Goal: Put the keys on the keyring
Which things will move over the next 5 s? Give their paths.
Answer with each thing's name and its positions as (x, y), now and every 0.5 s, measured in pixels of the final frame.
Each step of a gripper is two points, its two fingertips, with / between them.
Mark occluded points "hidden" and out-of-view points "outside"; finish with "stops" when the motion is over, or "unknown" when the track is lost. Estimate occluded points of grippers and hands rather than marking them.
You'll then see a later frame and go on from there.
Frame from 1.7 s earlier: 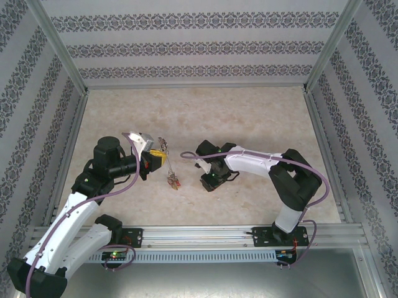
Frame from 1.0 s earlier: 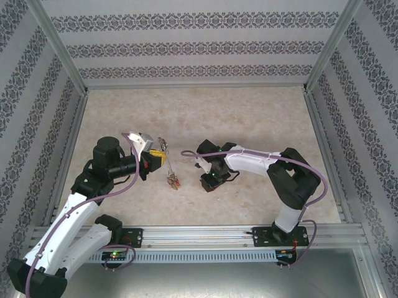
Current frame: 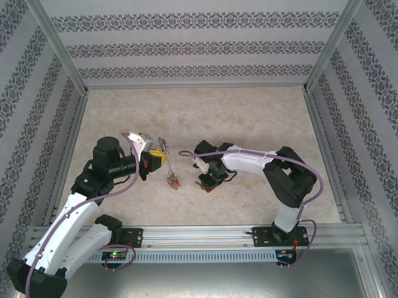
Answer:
large metal keyring with keys: (169, 164) (169, 164) (169, 164) (169, 164) (169, 164) (173, 165) (180, 167) (182, 169) stops
key with red tag: (206, 188) (206, 188) (206, 188) (206, 188) (204, 187) (201, 179) (197, 168) (191, 166) (186, 164) stops
robot's left gripper: (166, 156)/(166, 156) (166, 156)/(166, 156) (166, 156)/(166, 156) (165, 156)/(165, 156) (165, 156)/(165, 156) (168, 158)/(168, 158) (177, 161)/(177, 161) (180, 163)/(180, 163) stops
robot's right gripper: (207, 188)/(209, 187) (206, 189)/(209, 187) (204, 190)/(208, 187) (205, 189)/(208, 188) (205, 186)/(206, 186) (201, 175)/(201, 175) (198, 163)/(198, 162) (192, 162)/(193, 162) (186, 160)/(186, 160) (186, 158)/(186, 157) (185, 157)/(185, 157)

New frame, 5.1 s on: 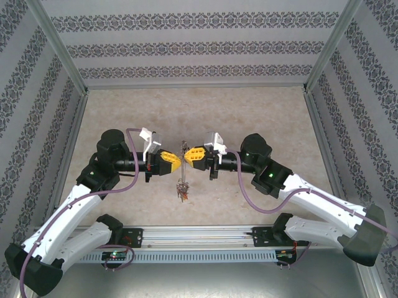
key with red tag: (185, 161) (186, 162) (186, 162) (186, 162) (186, 162) (185, 162) (185, 161) (185, 162) (185, 165) (186, 168) (186, 170)
robot's right gripper: (185, 157)/(185, 157) (185, 157)/(185, 157) (186, 157)/(186, 156) (185, 157)/(185, 157) (185, 158)/(185, 157) (185, 157)/(185, 156) (184, 157)/(184, 157) (184, 158)/(184, 157) (185, 163)/(185, 162) (186, 164)/(186, 164) (186, 167)/(186, 167)

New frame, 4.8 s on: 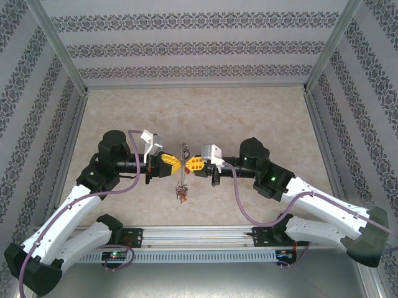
large metal keyring with keys: (183, 172) (183, 172) (182, 171) (181, 171) (180, 171) (180, 171) (182, 173) (183, 174) (186, 175) (188, 177) (189, 177)
key with red tag: (187, 169) (185, 172) (185, 170) (183, 172) (181, 174) (180, 175) (182, 176) (184, 177) (187, 178) (190, 178) (191, 179)
robot's left gripper: (181, 165)/(181, 165) (181, 165)/(181, 165) (180, 165)/(180, 165) (179, 166)/(179, 166) (179, 166)/(179, 166) (179, 166)/(179, 166) (179, 166)/(179, 166) (181, 167)/(181, 167) (173, 160)/(175, 165) (182, 165)/(183, 170) (188, 165)/(189, 172)
robot's right gripper: (186, 167)/(186, 166) (187, 173)/(187, 168) (190, 165)/(191, 162) (183, 168)/(184, 164) (181, 168)/(181, 164) (180, 167)/(180, 166) (181, 167)/(181, 165) (183, 167)/(183, 167) (186, 165)/(186, 165) (191, 168)/(191, 167) (193, 171)/(193, 171)

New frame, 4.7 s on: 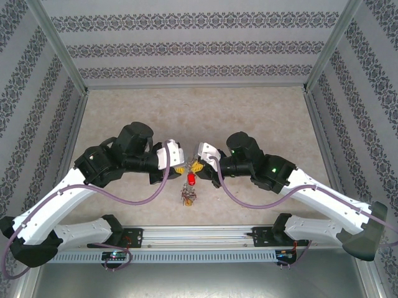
robot's left gripper: (183, 164)/(184, 170) (189, 166)/(190, 173) (190, 168)/(190, 170) (190, 169)/(190, 171) (192, 171)/(192, 172) (193, 171)/(193, 173) (194, 171)/(194, 173) (195, 173)/(195, 174) stops

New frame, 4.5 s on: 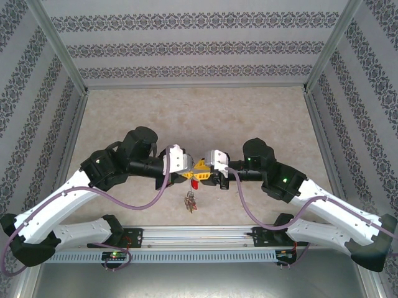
key with red tag: (194, 183) (194, 180) (195, 178) (195, 176) (195, 172) (195, 170) (194, 170) (193, 171) (191, 172) stops
robot's left gripper: (192, 175)/(192, 175) (193, 175)/(193, 175) (194, 169)/(194, 169) (195, 168)/(195, 168) (194, 166)/(194, 166) (192, 164)/(192, 164) (189, 163)/(189, 163) stops
robot's right gripper: (194, 175)/(195, 169) (194, 175)/(195, 168) (194, 176)/(194, 170) (193, 176)/(193, 170) (193, 176)/(194, 169) (195, 173)/(195, 169) (196, 171)/(196, 164) (193, 165)/(193, 162) (190, 166)/(190, 164) (188, 168)/(188, 163) (188, 169)/(189, 163)

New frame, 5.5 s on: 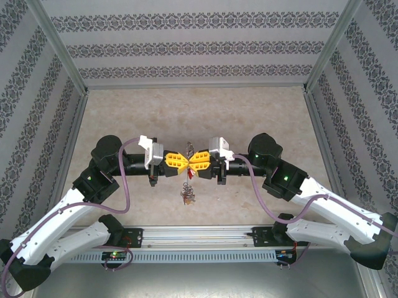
large metal keyring with keys: (188, 173) (192, 173) (196, 174) (197, 175) (197, 176) (197, 175) (197, 176) (196, 177) stops
key with red tag: (190, 173) (194, 174) (197, 175) (199, 175) (199, 176) (199, 176) (200, 176) (199, 176) (198, 176) stops
robot's left gripper: (188, 163)/(188, 164) (190, 161)/(190, 161) (181, 151)/(183, 161) (189, 162)/(190, 169) (194, 164)/(194, 171) (196, 169)/(196, 169) stops
robot's right gripper: (189, 167)/(189, 163) (190, 163)/(191, 162) (196, 166)/(196, 165) (199, 169)/(199, 169) (199, 169)/(199, 169) (198, 170)/(198, 169) (198, 170)/(198, 170) (198, 171)/(199, 169) (199, 172)/(200, 168) (199, 172)/(199, 171) (197, 173)/(198, 172)

